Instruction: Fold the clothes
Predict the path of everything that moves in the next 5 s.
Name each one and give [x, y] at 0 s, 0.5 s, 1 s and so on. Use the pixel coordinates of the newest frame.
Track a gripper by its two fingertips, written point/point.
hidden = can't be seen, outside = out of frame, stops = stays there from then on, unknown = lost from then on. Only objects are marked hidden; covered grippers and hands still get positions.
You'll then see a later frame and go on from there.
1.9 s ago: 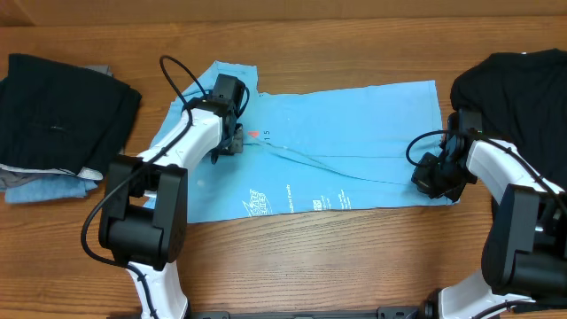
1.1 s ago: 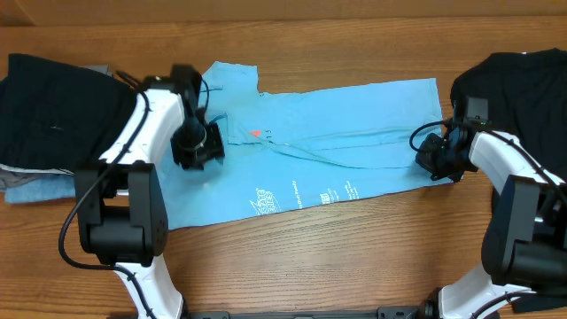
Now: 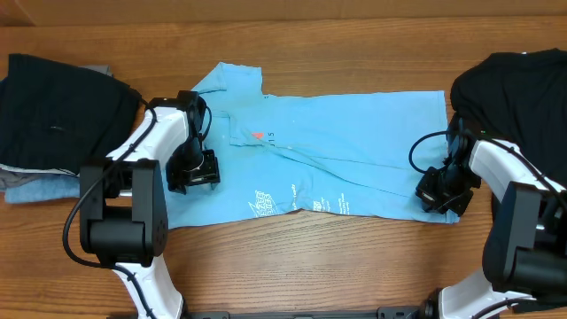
robot's left gripper: [187, 193]/[213, 188] [153, 184]/[184, 182] [153, 182]/[193, 173] [156, 176]/[196, 165] stops
robot's right gripper: [426, 211]/[427, 211] [437, 208]/[439, 209] [426, 179]/[431, 181] [333, 156]/[357, 143] [319, 164]/[335, 146] [317, 165]/[328, 152] [317, 168]/[322, 162] [323, 139]/[323, 139] [343, 144]/[360, 130] [422, 182]/[437, 177] [433, 194]/[460, 203]

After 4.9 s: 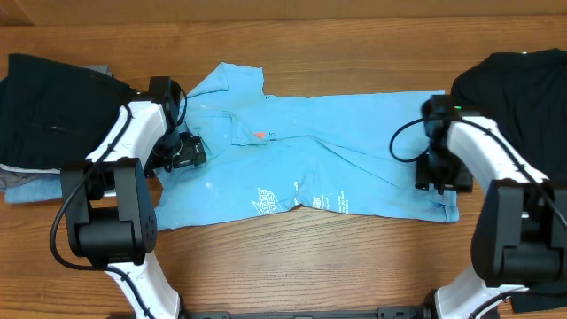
robot's right gripper: [429, 191]/[458, 194] [423, 181]/[439, 194] [422, 187]/[438, 202] [425, 192]/[436, 204] [440, 185]/[450, 195] [437, 200]/[445, 208] [434, 202]/[448, 216] [443, 203]/[443, 203] [453, 171]/[453, 171] [451, 146]/[466, 157] [440, 166]/[448, 171]

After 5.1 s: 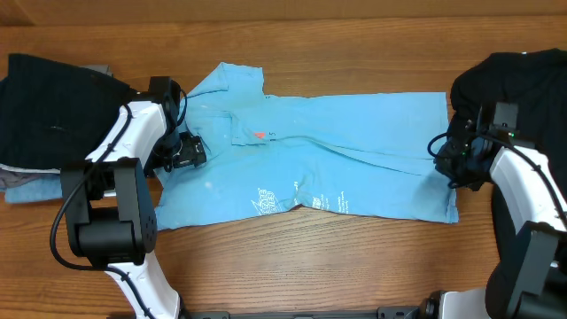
robot's left gripper: [156, 176]/[196, 165] [156, 176]/[196, 165] [156, 176]/[196, 165] [156, 176]/[196, 165] [156, 176]/[196, 165] [156, 166]/[195, 155] [171, 90]/[211, 88] [217, 53]/[247, 66] [214, 76]/[236, 89] [214, 86]/[233, 97] [218, 90]/[218, 90]
robot's right gripper: [438, 166]/[444, 171] [428, 187]/[432, 190] [437, 205]/[441, 209] [423, 168]/[423, 168] [379, 168]/[380, 168] [390, 111]/[404, 111] [409, 116]/[430, 117] [406, 111]/[430, 112] [402, 117]/[425, 118] [402, 116]/[425, 117] [420, 105]/[437, 106]

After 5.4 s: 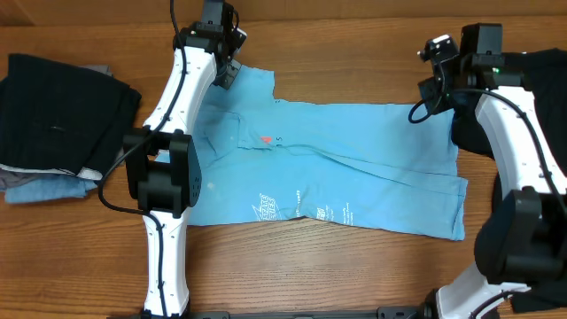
robot's left gripper: [215, 73]/[216, 73] [204, 80]/[205, 80] [199, 81]/[201, 82] [194, 80]/[207, 85] [181, 84]/[209, 88] [194, 77]/[214, 68] [193, 85]/[208, 79] [194, 85]/[211, 82] [203, 84]/[203, 84] [197, 73]/[197, 73] [196, 82]/[196, 82]
robot's right gripper: [422, 97]/[442, 87] [433, 109]/[450, 100] [436, 114]/[452, 105] [433, 109]/[449, 100] [436, 108]/[439, 107] [435, 108]/[438, 107] [435, 108]/[438, 107] [435, 108]/[438, 107] [436, 105]/[436, 105] [421, 99]/[421, 99] [437, 101]/[437, 101]

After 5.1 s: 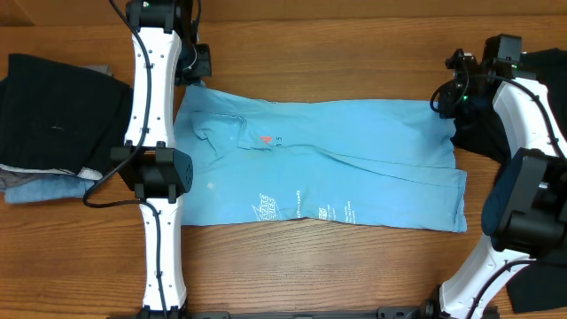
light blue t-shirt: [307, 160] [307, 168] [308, 176] [309, 182] [309, 185] [309, 188] stops
robot's left gripper: [196, 83]/[196, 83] [198, 81]/[198, 81] [199, 94]/[199, 94] [192, 148]/[192, 148] [193, 188]/[193, 188] [174, 204]/[174, 204] [169, 208]/[169, 208] [168, 214]/[169, 214] [154, 179]/[190, 176] [226, 152]/[226, 152] [221, 168]/[222, 168]
robot's right gripper: [440, 108]/[440, 108] [449, 120]/[449, 120] [461, 128]/[461, 128] [456, 151]/[456, 151] [458, 172]/[458, 172] [459, 193]/[459, 193] [457, 195]/[457, 195] [459, 197]/[459, 197] [456, 165]/[482, 177] [430, 167]/[430, 167] [413, 207]/[413, 207]

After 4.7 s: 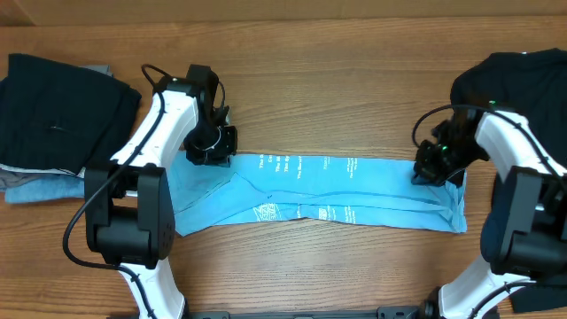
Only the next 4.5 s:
robot's left gripper: [229, 165]/[229, 165] [216, 170]/[218, 170] [222, 168]/[222, 168] [285, 151]/[286, 151] [297, 180]/[297, 180] [286, 199]/[286, 199] [274, 209]/[274, 209] [265, 205]/[265, 205] [255, 211]/[255, 211] [241, 210]/[241, 210]
robot's right gripper: [413, 184]/[413, 184] [418, 219]/[418, 219] [421, 193]/[421, 193] [340, 170]/[340, 170] [335, 186]/[335, 186] [341, 210]/[341, 210] [343, 214]/[343, 214] [360, 221]/[360, 221] [383, 216]/[383, 216] [407, 212]/[407, 212]

